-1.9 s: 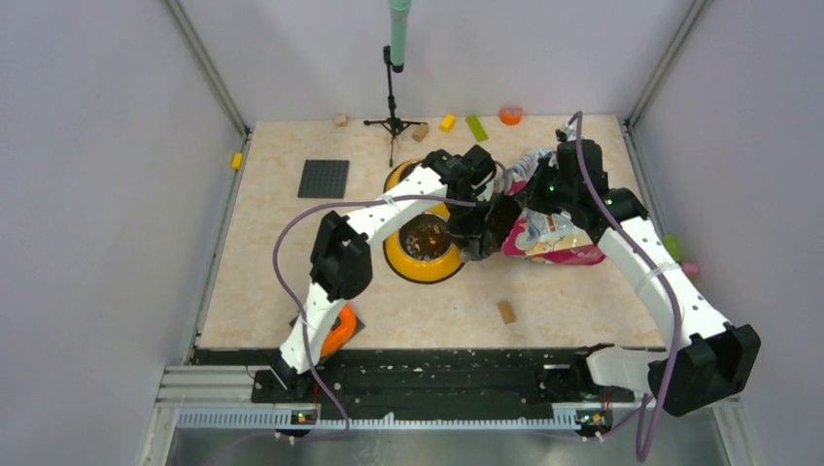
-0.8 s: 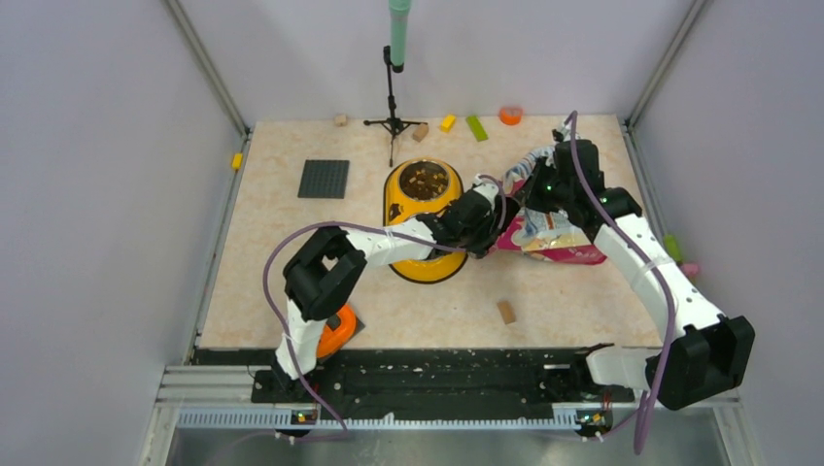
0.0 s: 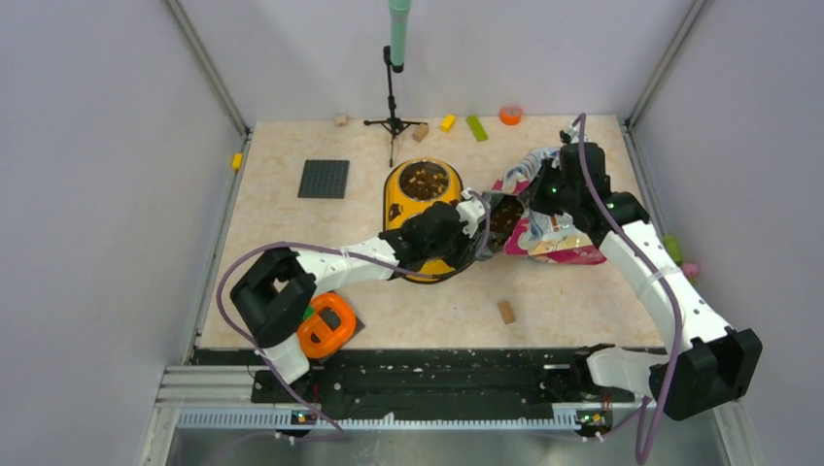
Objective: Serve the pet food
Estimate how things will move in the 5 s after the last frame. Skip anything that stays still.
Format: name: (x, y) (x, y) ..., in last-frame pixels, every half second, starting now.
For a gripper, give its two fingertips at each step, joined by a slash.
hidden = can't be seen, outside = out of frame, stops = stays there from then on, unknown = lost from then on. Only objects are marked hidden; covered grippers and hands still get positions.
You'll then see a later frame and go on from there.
clear plastic scoop: (497, 220) (491, 223) (467, 230) (431, 241) (418, 250) (412, 254) (417, 249) (416, 245) (443, 242) (462, 252) (479, 246)
left gripper: (476, 243)/(470, 237) (466, 245)/(461, 239) (444, 253)/(438, 246) (412, 264)/(406, 258) (406, 274)/(397, 269) (403, 270)/(392, 263) (408, 259)/(395, 253) (406, 254)/(394, 247) (419, 264)/(409, 256) (443, 279)/(434, 270) (464, 262)/(456, 255)

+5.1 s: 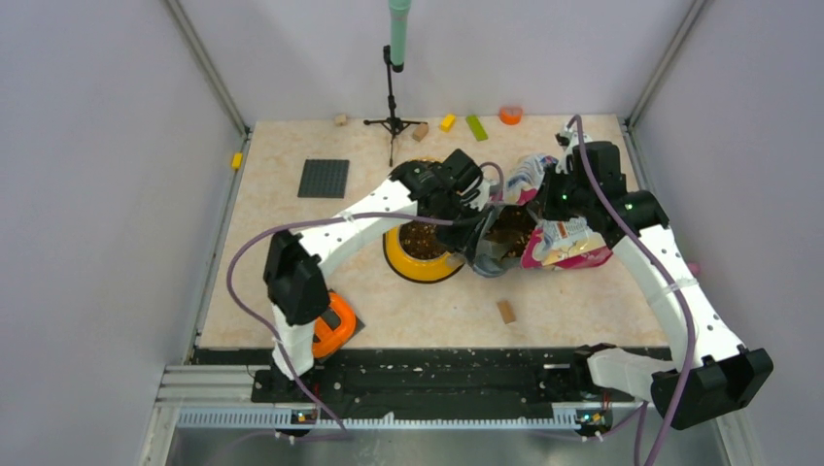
clear plastic scoop: (484, 242) hidden hidden (515, 224) (511, 227) (505, 232) (499, 237) (471, 237) (438, 225) (420, 194) (419, 194)
left gripper: (469, 255)/(461, 248) (488, 250)/(480, 243) (505, 248)/(497, 242) (500, 246)/(493, 239) (486, 252)/(479, 244) (473, 259)/(468, 251) (461, 261)/(456, 253) (438, 263)/(432, 255) (412, 250)/(406, 243) (401, 221)/(393, 215) (404, 211)/(394, 207)

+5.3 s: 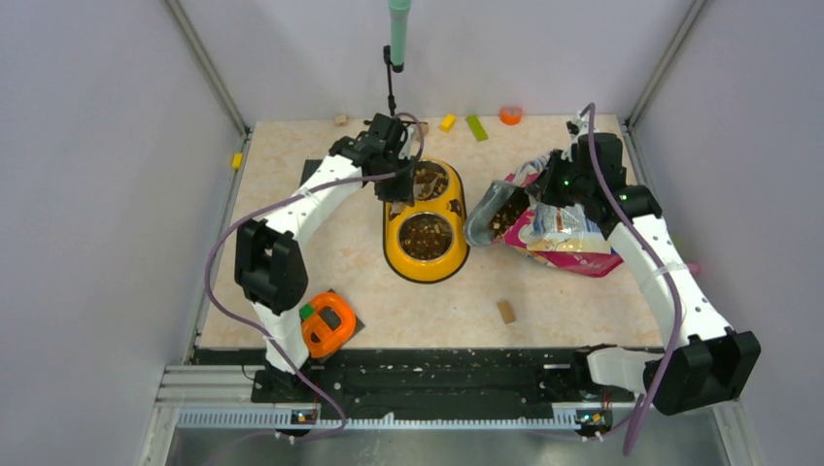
clear plastic scoop: (418, 193) (418, 193) (417, 192) (415, 191) (414, 188) (416, 176) (398, 168) (347, 214) (320, 255) stops
left gripper: (407, 203)/(395, 202) (411, 203)/(397, 203) (413, 198)/(398, 201) (410, 194)/(397, 201) (410, 188)/(397, 199) (412, 176)/(397, 190) (396, 176)/(381, 190) (352, 209)/(334, 224) (330, 233)/(308, 252) (356, 219)/(338, 217) (456, 216)/(451, 182)
right gripper: (528, 189)/(533, 194) (528, 189)/(533, 194) (528, 189)/(533, 194) (529, 189)/(534, 194) (531, 190)/(536, 195) (532, 191)/(538, 196) (534, 193)/(539, 198) (534, 194)/(539, 200) (534, 194)/(539, 200) (536, 196)/(541, 201) (542, 207)/(548, 212)

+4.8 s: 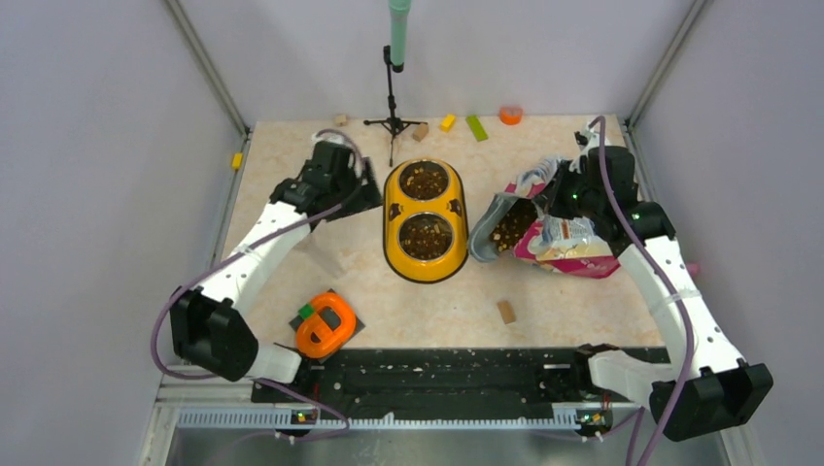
pink and blue cat food bag: (550, 223) (554, 226) (556, 226) (558, 224) (560, 221) (557, 212) (543, 197) (545, 206) stops
left gripper: (381, 202)/(369, 174) (484, 228)/(487, 194) (503, 225)/(510, 205) (505, 208)/(510, 201) (499, 195)/(503, 190) (497, 174)/(501, 168) (498, 140)/(501, 135) (490, 140)/(496, 132) (493, 174)/(484, 144) (497, 177)/(501, 150) (501, 166)/(505, 156)
right gripper: (537, 198)/(542, 203) (546, 211)/(551, 216) (546, 209)/(554, 221) (544, 222)/(554, 238) (544, 254)/(554, 266) (568, 241)/(573, 247) (602, 183)/(607, 189) (591, 177)/(609, 194) (591, 171)/(615, 187) (588, 172)/(608, 192) (590, 189)/(596, 215)

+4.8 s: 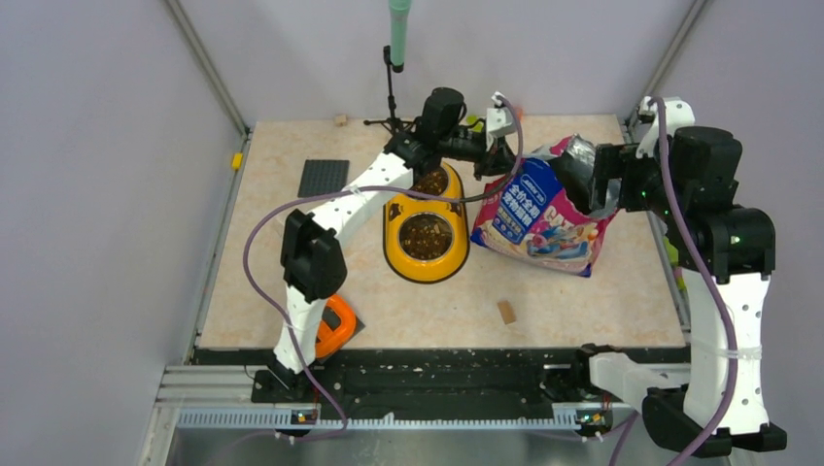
pink and blue cat food bag: (545, 207) (540, 207) (532, 203) (527, 203) (521, 202) (520, 202) (528, 207) stops
left gripper: (510, 171)/(515, 158) (492, 160)/(495, 153) (474, 156)/(475, 149) (467, 157)/(468, 151) (460, 159)/(462, 152) (457, 160)/(458, 153) (465, 163)/(467, 151) (478, 170)/(493, 152) (477, 173)/(492, 156) (482, 177)/(495, 161) (492, 174)/(501, 162)
right gripper: (588, 184)/(597, 211) (591, 194)/(594, 220) (581, 187)/(585, 211) (576, 182)/(586, 207) (570, 176)/(587, 203) (574, 179)/(582, 188) (585, 184)/(592, 190) (585, 184)/(591, 191) stops

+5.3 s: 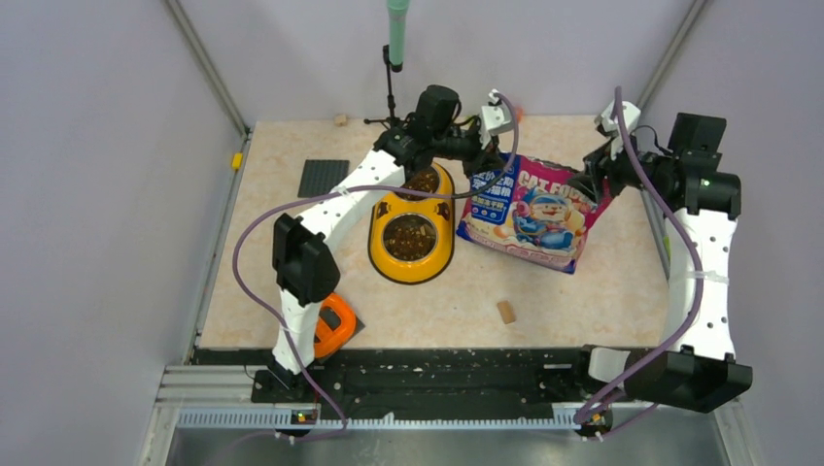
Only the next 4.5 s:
left gripper: (497, 167)/(502, 160) (497, 167)/(502, 160) (497, 167)/(502, 160) (494, 169)/(502, 159) (491, 176)/(506, 160) (507, 182)/(525, 168) (510, 182)/(529, 171) (514, 182)/(530, 172) (521, 168)/(527, 162) (523, 167)/(529, 161)
right gripper: (572, 182)/(596, 202) (560, 172)/(581, 191) (547, 177)/(570, 195) (542, 174)/(563, 191) (542, 173)/(559, 188) (542, 174)/(559, 190) (542, 175)/(559, 191) (542, 177)/(559, 193) (546, 179)/(563, 196) (559, 174)/(572, 191)

